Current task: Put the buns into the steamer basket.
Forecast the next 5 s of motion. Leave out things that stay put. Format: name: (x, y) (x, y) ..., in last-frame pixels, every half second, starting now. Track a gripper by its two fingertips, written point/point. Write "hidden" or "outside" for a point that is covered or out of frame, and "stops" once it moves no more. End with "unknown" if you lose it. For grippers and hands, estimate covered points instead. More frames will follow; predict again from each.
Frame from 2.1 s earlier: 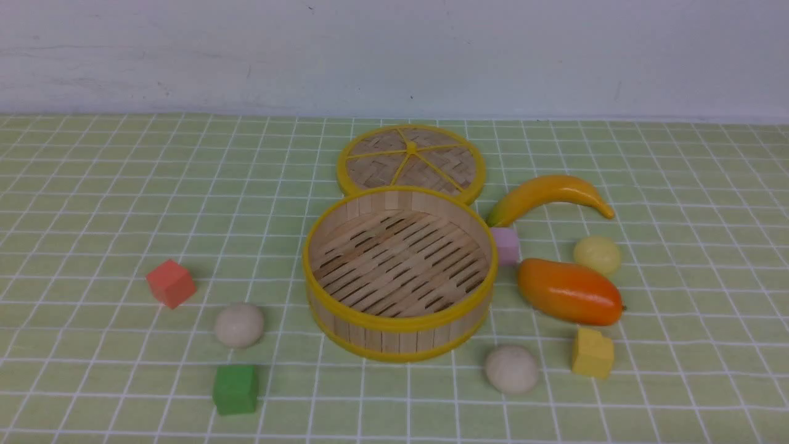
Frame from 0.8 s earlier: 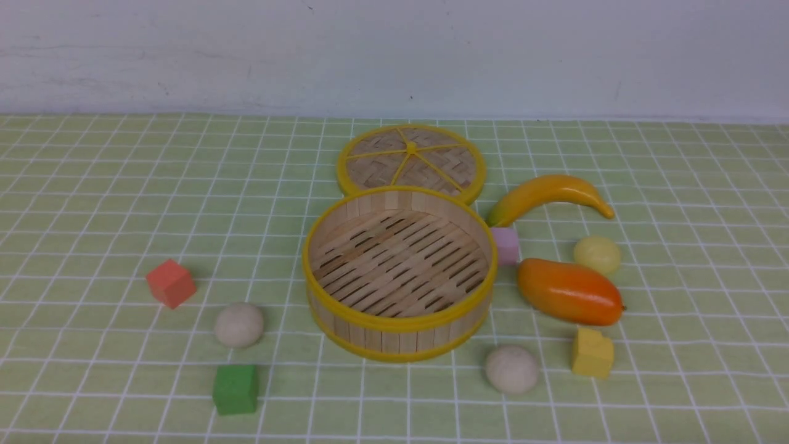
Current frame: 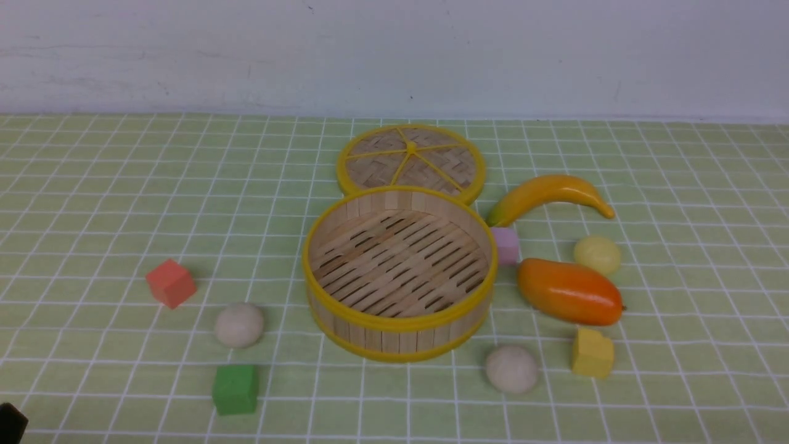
yellow bun: (598, 255) (598, 255) (598, 255) (598, 255) (598, 256) (598, 257) (586, 244) (538, 170) (475, 206) (436, 228) (432, 227)
robot's left gripper: outside/(9, 424) outside stops
robot's right gripper: outside outside outside (690, 212)/(717, 215) (588, 228)/(610, 229) (587, 242)/(606, 242) (591, 241)/(592, 241) (537, 150)/(537, 150) (432, 195)/(437, 195) (452, 197)/(476, 193) (507, 169)/(531, 161)

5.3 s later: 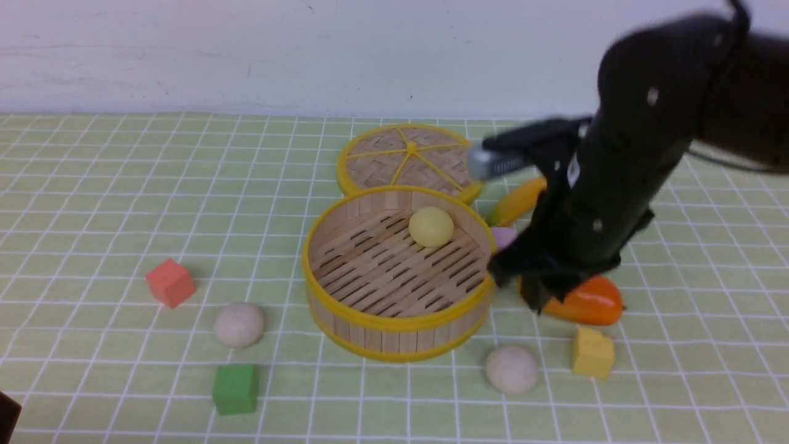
white bun: (512, 369) (512, 369) (508, 360) (487, 314) (467, 268) (461, 257) (466, 270) stops
robot's left gripper: outside/(0, 408) outside/(1, 408) outside/(1, 408) outside/(1, 408) outside/(1, 408) outside/(1, 408) outside outside (90, 252)/(121, 245) (169, 286)/(195, 279) (204, 298)/(227, 291)
robot's right gripper: (525, 297)/(548, 287) (503, 337)/(525, 327) (505, 360)/(523, 352) (522, 308)/(524, 307) (464, 217)/(466, 216) (459, 253)/(475, 248) (548, 148)/(574, 140) outside outside outside outside

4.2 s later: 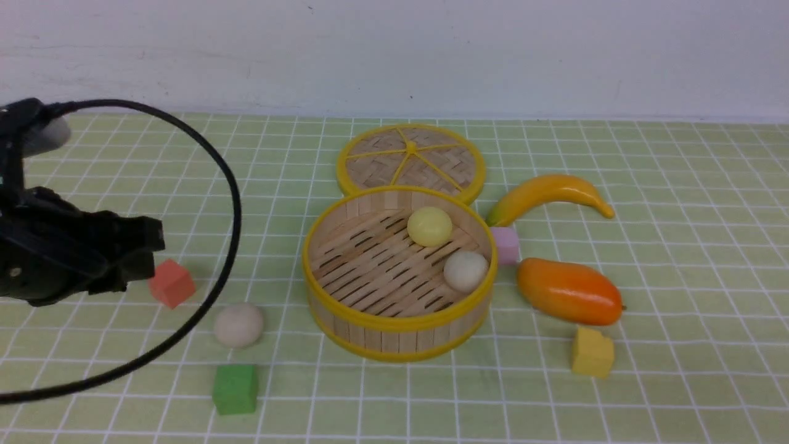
white bun: (239, 324) (239, 324) (239, 324) (239, 324) (240, 324) (240, 325) (267, 296) (329, 240) (352, 263) (356, 270) (356, 270)
robot's left gripper: (119, 270)/(148, 265) (185, 277)/(210, 269) (212, 291)/(235, 285) (214, 301)/(239, 299) (219, 301)/(243, 299) (226, 318)/(248, 317) (243, 302)/(243, 302) (336, 227)/(336, 227) (338, 259)/(360, 256) (291, 194)/(336, 189) (129, 208)/(170, 202)

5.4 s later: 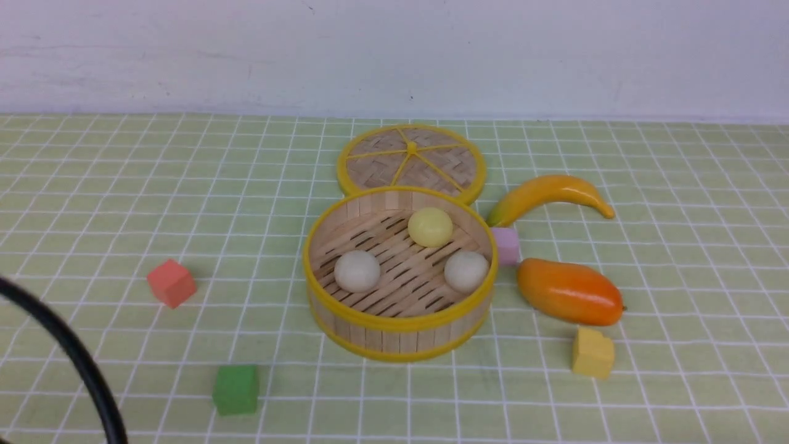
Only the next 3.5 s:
robot's left gripper: outside outside (33, 413)/(33, 413) outside outside stops

